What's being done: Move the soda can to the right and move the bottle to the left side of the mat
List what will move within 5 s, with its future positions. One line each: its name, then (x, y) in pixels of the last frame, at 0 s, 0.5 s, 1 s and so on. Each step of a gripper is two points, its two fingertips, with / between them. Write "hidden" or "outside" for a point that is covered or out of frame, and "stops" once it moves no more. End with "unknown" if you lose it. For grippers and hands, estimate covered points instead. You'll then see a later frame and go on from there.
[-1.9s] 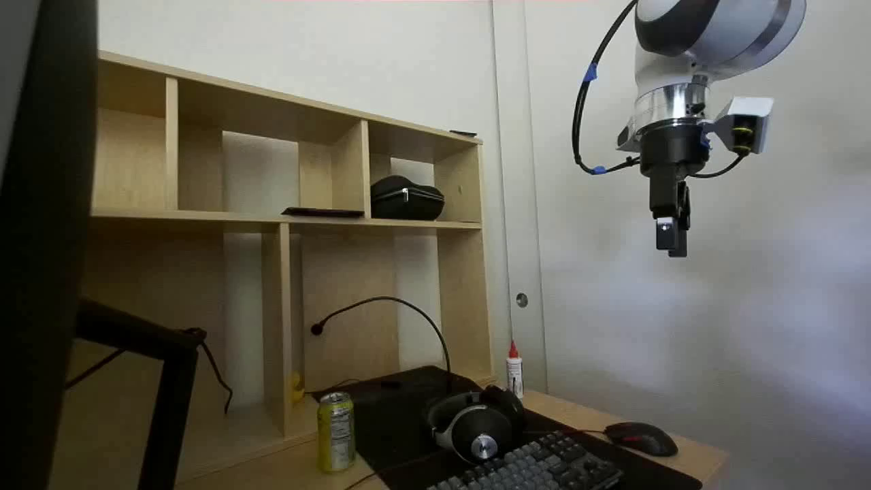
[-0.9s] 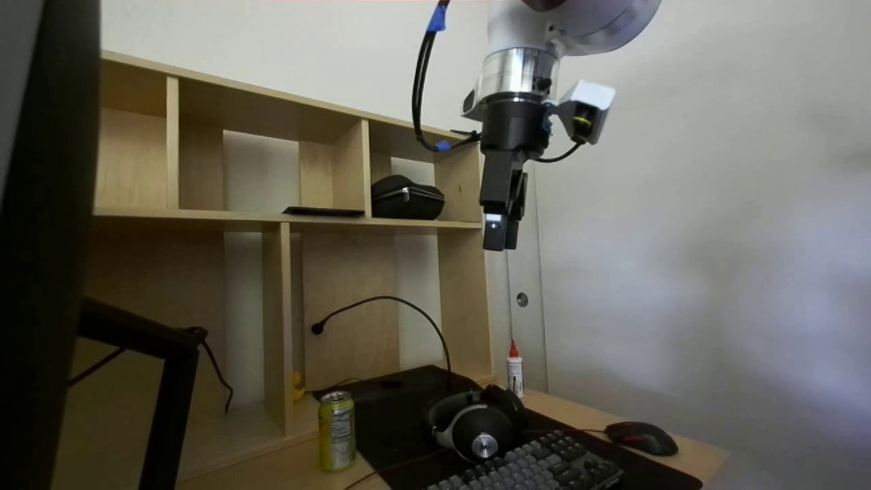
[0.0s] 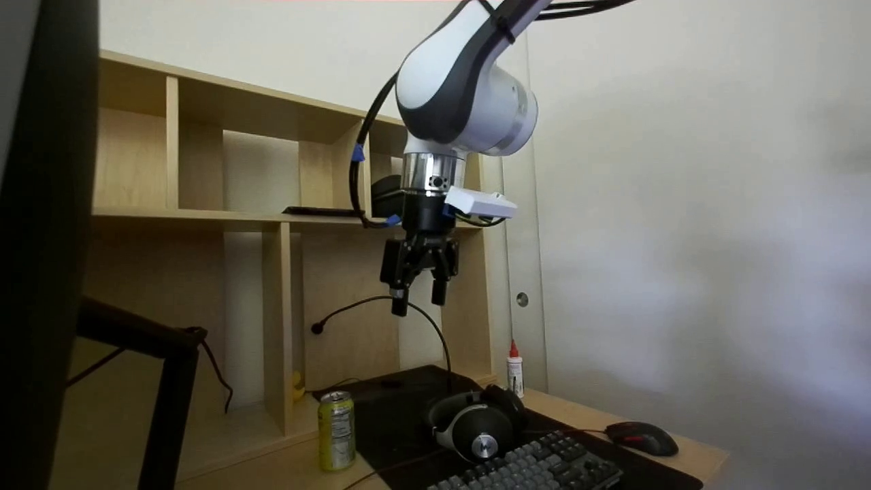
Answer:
gripper: (435, 303)/(401, 313) (430, 306)/(394, 316) (398, 334)/(356, 347) (401, 353)/(358, 366) (369, 371)/(324, 383) (361, 374)/(316, 386) (361, 389)/(316, 400) (358, 399)/(312, 411) (356, 398)/(311, 409) (357, 396)/(311, 406) (351, 398)/(322, 405)

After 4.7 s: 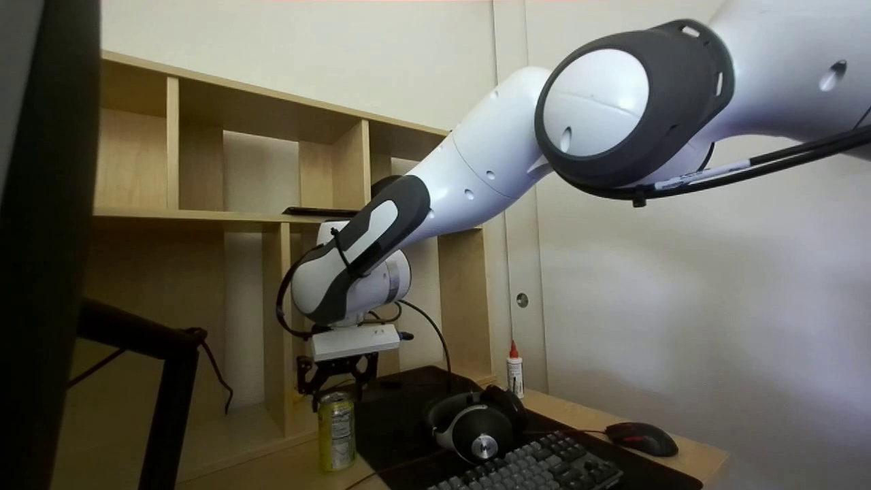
gripper: (356, 398)/(316, 408) (348, 400)/(327, 405) (349, 404)/(329, 410) (359, 391)/(316, 402) (356, 392)/(311, 402) (361, 389)/(316, 400) (359, 391)/(313, 401) (357, 390)/(312, 399) (350, 386)/(304, 391) stops

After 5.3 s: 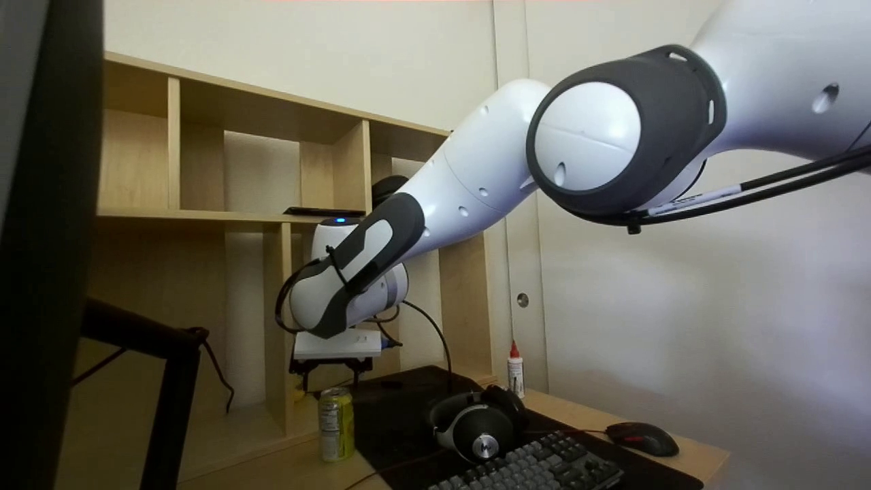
yellow soda can: (335, 425) (335, 425) (335, 425) (335, 425) (335, 425) (335, 425) (335, 425) (331, 423) (338, 380) (386, 320) (455, 303)
gripper: (352, 385)/(307, 387) (377, 359)/(336, 358) (368, 385)/(325, 382) (366, 389)/(323, 386) (358, 400)/(315, 396) (360, 407)/(316, 404) (359, 417)/(315, 414) (348, 416)/(316, 415) (352, 371)/(321, 373) (398, 313)/(369, 319) (464, 297)/(435, 302)

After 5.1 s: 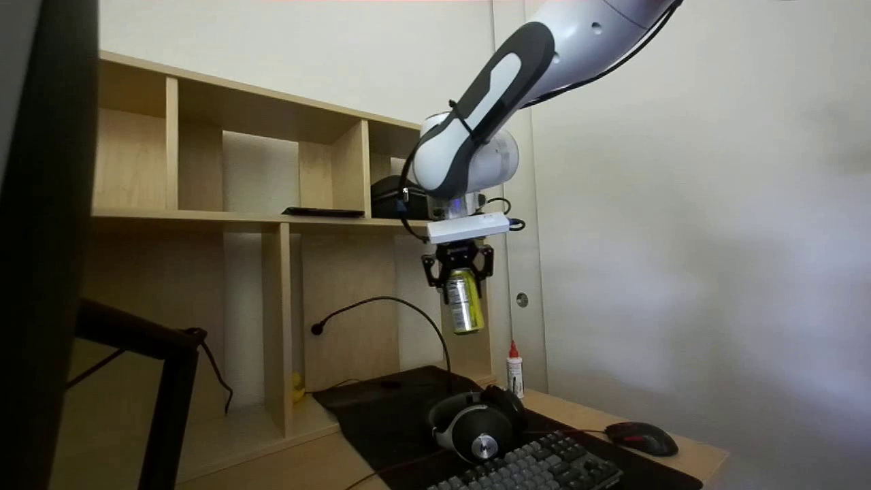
yellow soda can: (464, 301) (506, 310) (541, 325) (544, 353) (546, 365) (558, 374) (570, 384) stops
gripper: (477, 297)/(448, 302) (538, 306)/(509, 310) (557, 320)/(529, 321) (554, 356)/(529, 352) (559, 367)/(536, 360) (572, 378)/(552, 369) (582, 386)/(562, 377) (585, 391)/(566, 380) (570, 378)/(548, 362) (546, 336)/(525, 320) (537, 320)/(517, 303)

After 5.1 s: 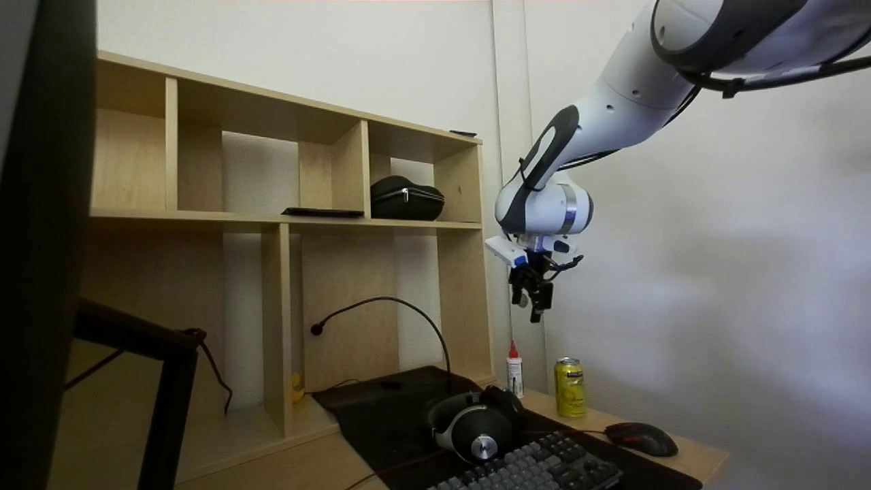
gripper: (535, 322)/(516, 304) (502, 340)/(500, 321) (502, 341)/(502, 321) (519, 336)/(526, 319) (522, 344)/(531, 332) (510, 357)/(522, 345) (502, 378)/(519, 365) stops

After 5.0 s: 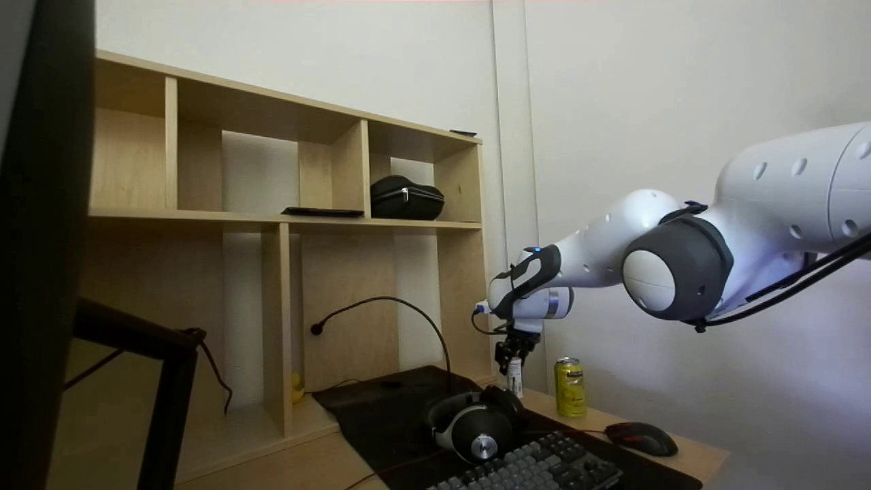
white bottle with red cap: (514, 373) (513, 370) (504, 340) (498, 300) (501, 285) (471, 246) (461, 226) (387, 256) (346, 263) (335, 325) (327, 353)
gripper: (504, 374)/(520, 365) (506, 373)/(516, 367) (496, 344)/(504, 338) (494, 301)/(497, 297) (499, 293)/(499, 289) (470, 245)/(466, 244) (472, 225)/(464, 224) (388, 257)/(376, 256) (356, 255)/(341, 254) (338, 334)/(322, 331) (335, 355)/(321, 350)

